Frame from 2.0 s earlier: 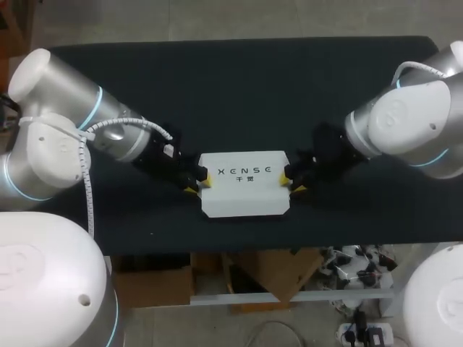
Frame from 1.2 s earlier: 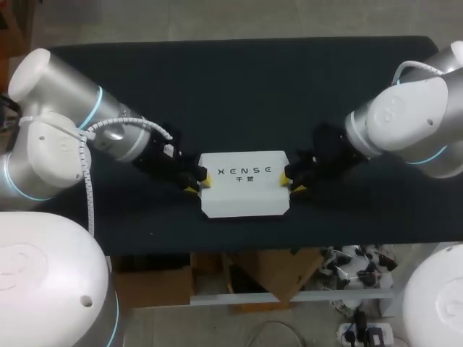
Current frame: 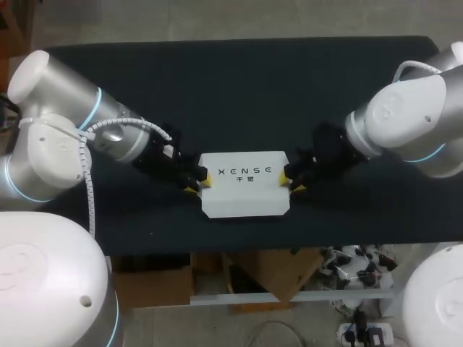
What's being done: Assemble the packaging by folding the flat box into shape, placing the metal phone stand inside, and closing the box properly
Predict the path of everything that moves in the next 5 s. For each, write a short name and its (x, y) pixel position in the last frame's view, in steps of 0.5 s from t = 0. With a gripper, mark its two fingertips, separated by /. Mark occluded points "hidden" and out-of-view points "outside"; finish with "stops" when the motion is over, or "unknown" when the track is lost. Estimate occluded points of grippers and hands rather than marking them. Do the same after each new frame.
white cardboard box: (245, 184) (245, 184) (245, 184) (245, 183) (245, 182) (245, 182) (245, 180) (245, 179) (245, 178) (245, 176) (245, 174)
left gripper: (211, 187)/(198, 193) (212, 187)/(199, 192) (213, 187)/(201, 192) (214, 186)/(201, 192) (214, 184)/(202, 191) (215, 183)/(202, 190) (215, 181)/(202, 187) (215, 178)/(202, 185) (215, 175)/(202, 183) (214, 173)/(201, 181) (214, 170)/(201, 179)
right gripper: (279, 186)/(290, 193) (279, 186)/(290, 192) (277, 185)/(289, 192) (277, 184)/(289, 191) (278, 183)/(290, 190) (278, 182)/(290, 188) (278, 181)/(290, 188) (278, 179)/(290, 186) (278, 176)/(290, 184) (277, 173)/(290, 182) (277, 170)/(290, 179)

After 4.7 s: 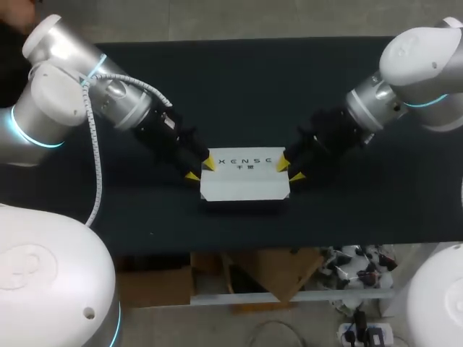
left gripper: (214, 171)/(200, 180) (214, 169)/(201, 178) (214, 166)/(200, 176) (214, 164)/(200, 174) (214, 162)/(200, 173) (214, 161)/(200, 172) (215, 164)/(200, 174) (216, 167)/(200, 177) (216, 171)/(200, 180) (218, 175)/(200, 184) (218, 177)/(200, 184)

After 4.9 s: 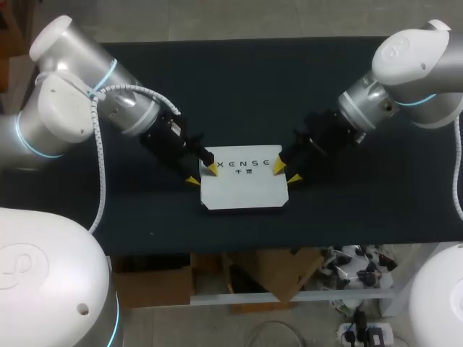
left gripper: (218, 176)/(200, 184) (218, 177)/(200, 185) (218, 178)/(200, 185) (218, 178)/(199, 185) (217, 178)/(199, 185) (218, 178)/(198, 185) (215, 177)/(194, 184) (210, 176)/(190, 181) (210, 176)/(191, 179) (211, 178)/(194, 181) (213, 180)/(196, 184)

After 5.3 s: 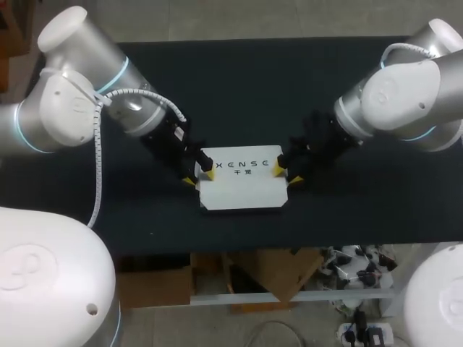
left gripper: (213, 181)/(196, 185) (214, 181)/(198, 188) (215, 179)/(198, 186) (217, 175)/(200, 183) (217, 172)/(200, 181) (218, 170)/(200, 179) (218, 167)/(200, 177) (219, 163)/(200, 174) (219, 160)/(200, 171) (219, 157)/(200, 169) (218, 155)/(200, 166)
right gripper: (274, 177)/(288, 184) (273, 177)/(287, 184) (273, 176)/(287, 184) (275, 172)/(288, 181) (274, 169)/(288, 178) (273, 167)/(287, 175) (272, 164)/(288, 172) (272, 162)/(288, 170) (273, 159)/(288, 168) (272, 156)/(288, 165) (272, 154)/(288, 162)

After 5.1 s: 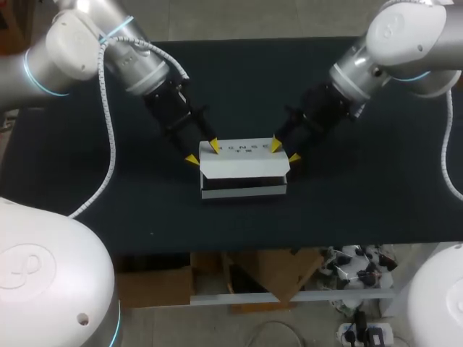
left gripper: (218, 154)/(200, 165) (218, 152)/(200, 163) (217, 150)/(199, 161) (217, 150)/(199, 161) (216, 150)/(199, 161) (216, 149)/(199, 160) (216, 148)/(198, 159) (216, 147)/(198, 157) stops
right gripper: (272, 153)/(288, 162) (271, 151)/(287, 160) (271, 150)/(287, 158) (270, 149)/(287, 158) (270, 148)/(287, 158) (270, 148)/(287, 157) (270, 147)/(287, 155) stops

